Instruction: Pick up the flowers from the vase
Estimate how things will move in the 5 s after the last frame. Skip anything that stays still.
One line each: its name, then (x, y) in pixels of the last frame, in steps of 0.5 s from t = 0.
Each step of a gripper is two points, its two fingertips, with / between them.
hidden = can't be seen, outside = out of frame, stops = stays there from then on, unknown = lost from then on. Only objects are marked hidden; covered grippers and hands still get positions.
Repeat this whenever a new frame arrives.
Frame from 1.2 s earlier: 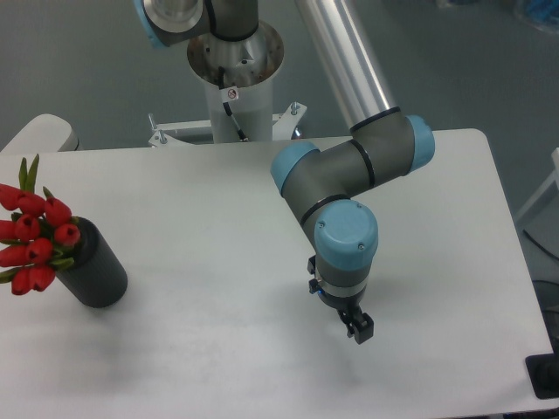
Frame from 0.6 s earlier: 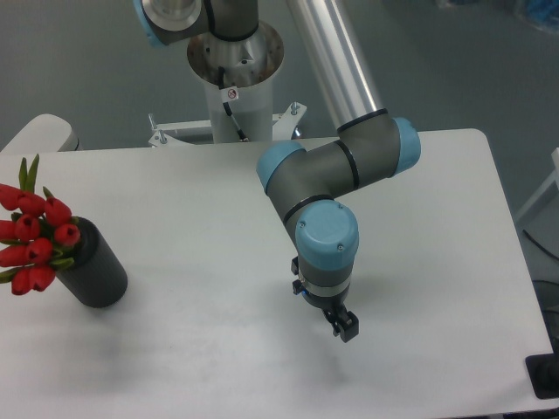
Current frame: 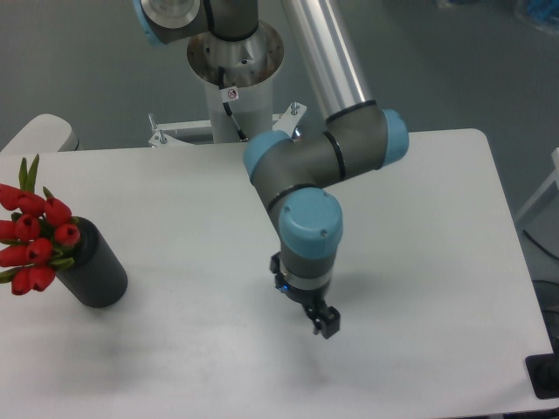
red tulip bouquet: (44, 244) (44, 244) (44, 244) (44, 244) (44, 244) (44, 244) (43, 243) (41, 239) (37, 233) (35, 227) (35, 225)
gripper: (325, 327)/(294, 289) (264, 318)/(234, 277) (210, 301)/(182, 258) (161, 280)/(135, 234) (105, 262)/(83, 213) (75, 264)/(58, 213) (58, 265)/(43, 214) (47, 250)/(42, 235) (43, 244)/(39, 232) (30, 238)/(24, 225) (22, 237)/(13, 223)

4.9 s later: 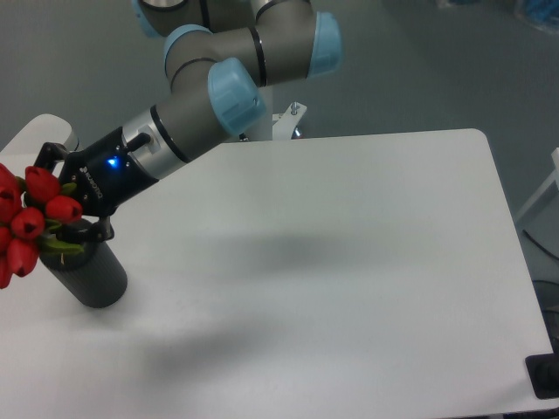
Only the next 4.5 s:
red tulip bouquet: (33, 224) (52, 235) (114, 247) (188, 275) (262, 304) (289, 311) (282, 315) (286, 315) (293, 315) (299, 316)
gripper: (23, 237)/(15, 223) (38, 244)/(27, 230) (110, 268)/(97, 255) (235, 333)/(223, 324) (290, 330)/(281, 325) (311, 303)/(303, 297) (296, 308)/(289, 301) (306, 304)/(299, 297) (313, 315)/(306, 308) (318, 313)/(312, 305)

